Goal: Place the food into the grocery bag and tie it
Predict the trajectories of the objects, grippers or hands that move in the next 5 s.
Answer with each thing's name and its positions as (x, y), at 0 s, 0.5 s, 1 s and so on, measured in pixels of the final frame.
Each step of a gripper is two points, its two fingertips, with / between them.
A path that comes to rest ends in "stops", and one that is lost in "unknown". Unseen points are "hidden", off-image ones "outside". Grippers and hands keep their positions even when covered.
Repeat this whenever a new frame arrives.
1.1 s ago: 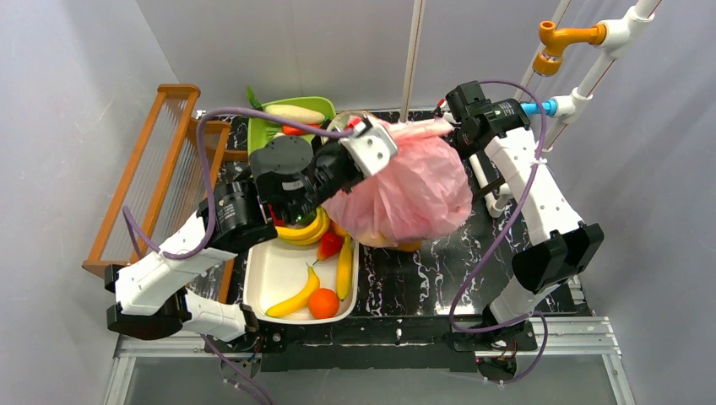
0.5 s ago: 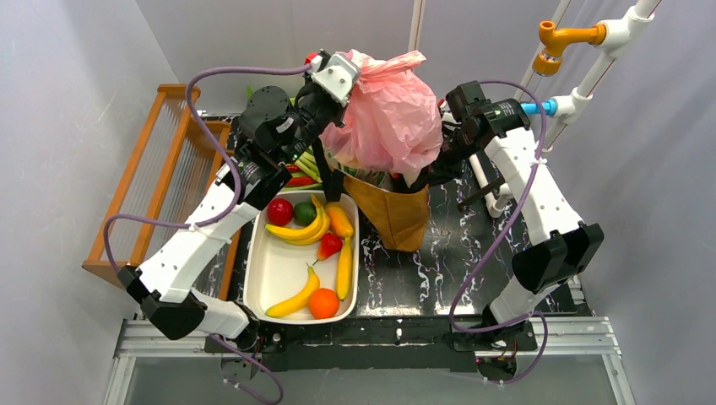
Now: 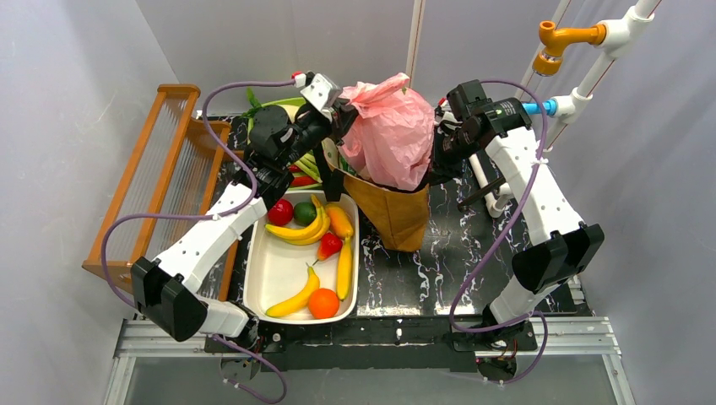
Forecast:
pink plastic bag: (387, 135) (387, 147) (387, 154) (387, 162) (378, 175) stops
robot's left gripper: (363, 103)/(364, 104) (365, 140)/(366, 141) (383, 172)/(383, 173) (386, 187)/(387, 189) (376, 213)/(376, 214) (365, 181)/(376, 204) (308, 175)/(339, 187) (288, 203)/(307, 194) (305, 202)/(318, 192) (311, 206)/(320, 198) (330, 199)/(331, 199)

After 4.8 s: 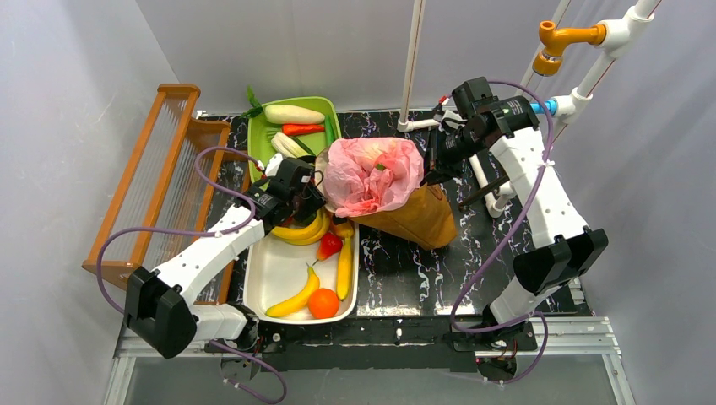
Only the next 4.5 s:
pink plastic bag: (375, 177) (378, 176) (389, 188) (396, 195) stops
brown paper grocery bag: (394, 198) (395, 200) (391, 213) (389, 221) stops
robot's left gripper: (315, 208)/(324, 200) (333, 192)/(334, 191) (339, 173)/(340, 172) (345, 184)/(346, 184) (344, 189)/(345, 189) (335, 190)/(346, 189) (328, 189)/(351, 187) (319, 185)/(347, 183) (315, 180)/(348, 178) (291, 159)/(328, 158)
robot's right gripper: (413, 186)/(413, 186) (416, 190)/(416, 190) (430, 215)/(430, 215) (431, 232)/(431, 232) (430, 231)/(435, 233) (426, 219)/(447, 227) (421, 183)/(444, 188) (419, 197)/(439, 203) (409, 210)/(423, 211) (392, 218)/(398, 211)

